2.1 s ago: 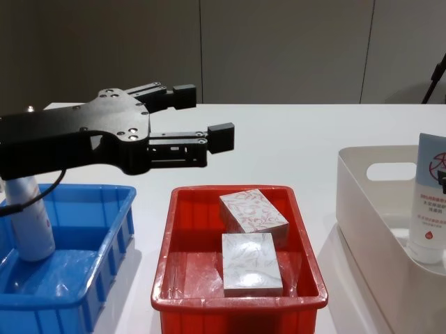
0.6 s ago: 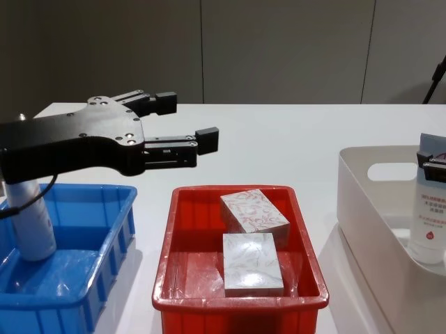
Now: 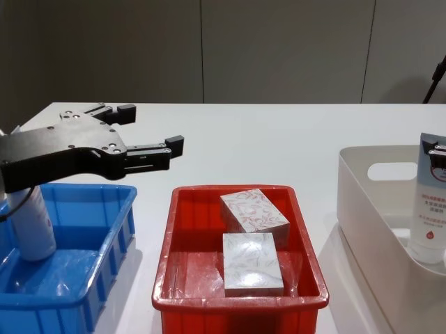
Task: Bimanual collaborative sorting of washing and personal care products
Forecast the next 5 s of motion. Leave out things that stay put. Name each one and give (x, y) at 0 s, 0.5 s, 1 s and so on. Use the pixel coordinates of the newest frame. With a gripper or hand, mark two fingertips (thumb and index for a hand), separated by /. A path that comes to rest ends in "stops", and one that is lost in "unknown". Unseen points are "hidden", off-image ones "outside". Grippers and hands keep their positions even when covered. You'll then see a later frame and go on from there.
left gripper: (183, 145)/(135, 113) (151, 148)/(98, 118) (117, 148)/(60, 119) (107, 147)/(49, 119) (103, 147)/(45, 119) stops

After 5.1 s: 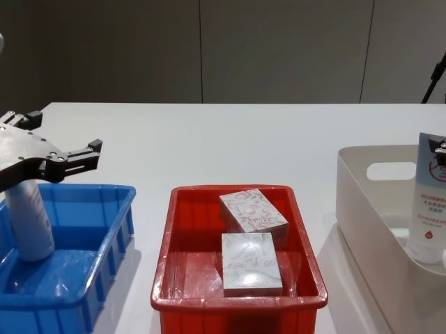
human hand: outside outside outside outside outside outside (298, 8)/(303, 12) (274, 15)/(282, 19) outside (231, 60)/(237, 66) (203, 44)/(206, 51)

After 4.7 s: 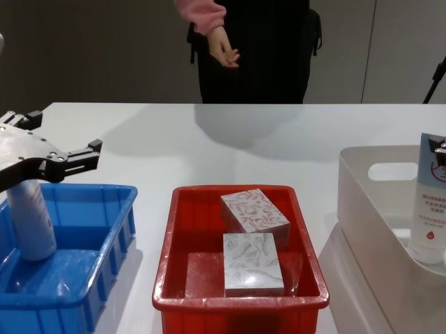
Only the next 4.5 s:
human hand: (231, 60)/(237, 66) (184, 33)/(186, 41) (156, 17)/(155, 26) outside outside outside outside (212, 78)/(209, 78) stops

